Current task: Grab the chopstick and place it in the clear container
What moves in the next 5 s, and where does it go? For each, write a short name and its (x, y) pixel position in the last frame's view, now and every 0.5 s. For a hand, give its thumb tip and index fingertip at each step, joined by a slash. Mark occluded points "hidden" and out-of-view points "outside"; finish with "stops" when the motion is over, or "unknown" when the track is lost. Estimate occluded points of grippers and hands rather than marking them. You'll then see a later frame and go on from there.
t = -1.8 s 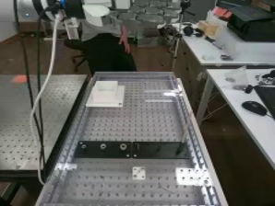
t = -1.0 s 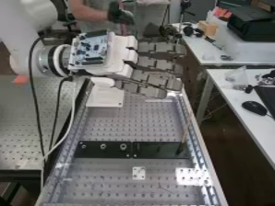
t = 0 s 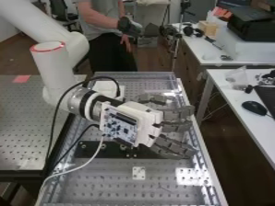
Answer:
five-fingered robot hand: (171, 101)/(193, 110) (176, 111)/(198, 116) (181, 111)/(199, 113) (183, 114)/(197, 115) (185, 116)/(199, 118) (187, 119)/(200, 120) (188, 119)/(200, 120) (187, 121)/(196, 120) (186, 122)/(191, 119) (187, 121)/(196, 120) (188, 120)/(202, 122)
human hand, gloved on the left: (141, 27)/(142, 35) (143, 28)/(144, 36) (145, 29)/(146, 38) (145, 30)/(148, 40) (146, 31)/(147, 40) (147, 32)/(147, 40) stops

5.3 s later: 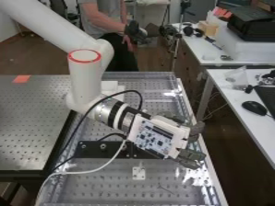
five-fingered robot hand: (187, 121)/(203, 124) (186, 123)/(200, 123) (186, 124)/(200, 123) (187, 124)/(199, 123) (185, 123)/(199, 123) (186, 123)/(197, 123) (186, 124)/(192, 122) (187, 124)/(196, 122) (188, 123)/(202, 123) (187, 124)/(199, 124) (184, 125)/(189, 123)

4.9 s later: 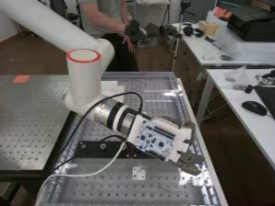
wooden chopstick: (184, 130) hidden hidden hidden hidden (171, 73) (154, 58) (151, 62) (151, 68) (154, 73) (157, 77)
five-fingered robot hand: (183, 125)/(189, 123) (184, 121)/(189, 121) (187, 116)/(192, 117) (190, 112)/(195, 112) (179, 81)/(185, 80) (167, 54)/(173, 53) (150, 43)/(155, 41) (149, 51)/(155, 50) (153, 60)/(158, 60) (157, 68)/(162, 69) (161, 75)/(166, 76)
human hand, gloved on the left: (147, 33)/(145, 41) (148, 31)/(149, 41) (149, 27)/(148, 36) (150, 23)/(147, 31) outside outside outside outside outside (140, 9)/(138, 18) (143, 10)/(140, 19)

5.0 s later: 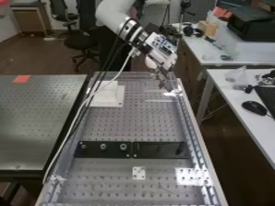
wooden chopstick: (157, 77) (158, 80) (158, 82) (158, 86) (159, 90) stops
five-fingered robot hand: (161, 75)/(166, 76) (162, 77)/(167, 79) (162, 80)/(168, 81) (161, 81)/(172, 83) (160, 80)/(177, 82) (160, 70)/(183, 70) (160, 60)/(188, 57) (157, 46)/(189, 42) (157, 40)/(199, 26) (171, 36)/(213, 19) (184, 37)/(233, 21)
human hand, gloved on the left: (143, 10)/(140, 19) (144, 11)/(140, 21) (145, 13)/(141, 22) (145, 13)/(142, 22) (145, 12)/(142, 22) (142, 9)/(139, 17) (140, 6)/(137, 14) outside outside outside outside
human hand, bare on the right: outside outside outside outside outside outside outside outside outside (221, 15)/(233, 12) (236, 14)/(250, 11)

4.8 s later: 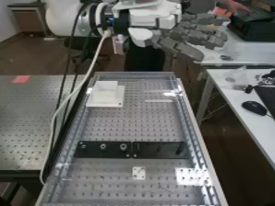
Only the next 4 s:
five-fingered robot hand: (183, 36)/(229, 20) (187, 37)/(239, 22) (189, 38)/(243, 23) (189, 37)/(243, 23) (190, 37)/(243, 22) (192, 36)/(246, 22) (192, 36)/(247, 21) (184, 33)/(237, 17) (174, 30)/(224, 11)
human hand, bare on the right: (235, 14)/(250, 11) (238, 14)/(251, 11) (239, 15)/(252, 12) (240, 14)/(253, 12) (241, 14)/(254, 12) (241, 14)/(253, 12) (242, 13)/(253, 10) (209, 26)/(217, 27) (167, 43)/(171, 48)

